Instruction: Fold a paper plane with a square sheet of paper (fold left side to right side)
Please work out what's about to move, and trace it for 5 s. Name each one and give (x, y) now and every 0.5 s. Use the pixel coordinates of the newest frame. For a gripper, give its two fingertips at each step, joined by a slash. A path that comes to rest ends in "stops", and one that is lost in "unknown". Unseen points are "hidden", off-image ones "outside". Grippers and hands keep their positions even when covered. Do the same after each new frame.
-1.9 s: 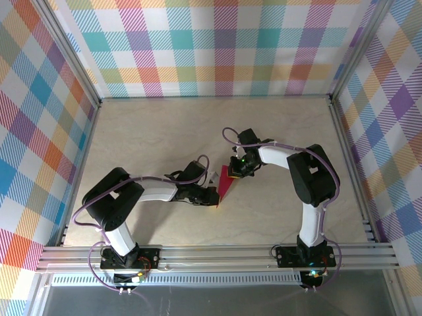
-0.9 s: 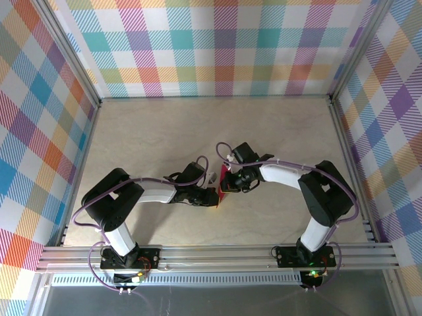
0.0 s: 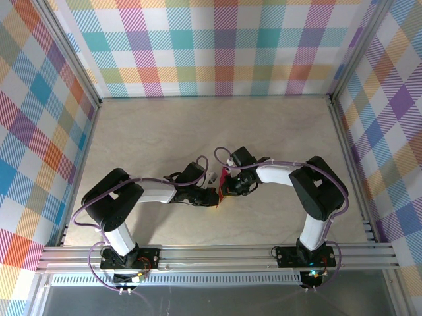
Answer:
red paper plane: (226, 180) (227, 180) (227, 179) (228, 177) (228, 175) (228, 174) (231, 171) (236, 166) (241, 161) (237, 163) (234, 164)
robot's left gripper: (218, 202)/(218, 202) (218, 202)/(219, 202) (219, 202)/(219, 202) (221, 201)/(221, 201) (222, 190)/(226, 190) (191, 179)/(202, 180) (177, 181)/(191, 181) (171, 176)/(189, 179) (177, 145)/(200, 158) (195, 166)/(207, 189) (199, 171)/(208, 194)
robot's right gripper: (224, 195)/(224, 195) (225, 193)/(225, 193) (235, 178)/(235, 178) (244, 171)/(245, 171) (250, 178)/(262, 180) (229, 178)/(248, 178) (221, 179)/(234, 178) (233, 178)/(233, 178) (247, 165)/(247, 165) (238, 168)/(238, 168) (236, 168)/(238, 169)

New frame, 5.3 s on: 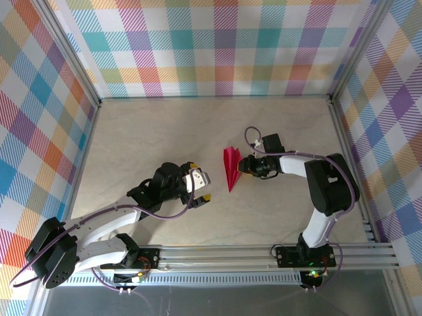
red paper plane: (232, 165) (232, 165) (232, 165) (232, 165) (232, 162) (231, 158) stops
robot's right gripper: (239, 170)/(244, 171) (235, 169)/(244, 170) (230, 170)/(239, 171) (228, 172)/(236, 172) (230, 173)/(234, 173) (230, 175)/(231, 175) (232, 158)/(232, 158) (234, 162)/(234, 162) (234, 162)/(235, 162) (232, 162)/(236, 162) (232, 162)/(240, 162)

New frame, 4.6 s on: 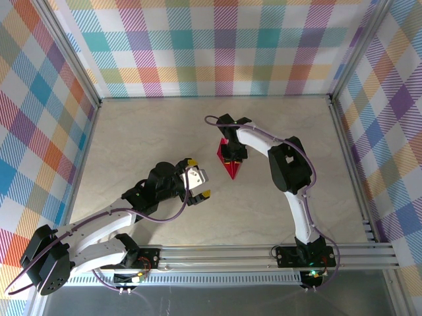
robot's right gripper: (231, 162)/(236, 162) (232, 162)/(240, 162) (233, 164)/(242, 163) (233, 164)/(242, 163) (233, 161)/(242, 160) (232, 161)/(243, 160) (235, 155)/(259, 153) (276, 160)/(300, 164) (287, 161)/(312, 164) (280, 156)/(303, 155) (284, 153)/(306, 153)

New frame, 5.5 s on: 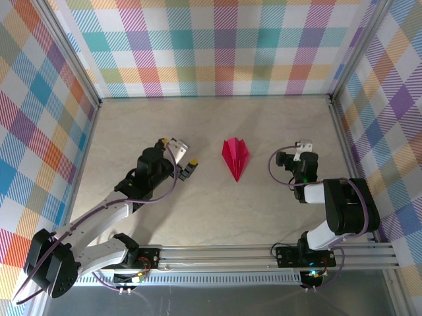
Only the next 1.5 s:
robot's left gripper: (172, 142)/(192, 158) (139, 150)/(164, 156) (138, 158)/(162, 161) (137, 158)/(160, 159)

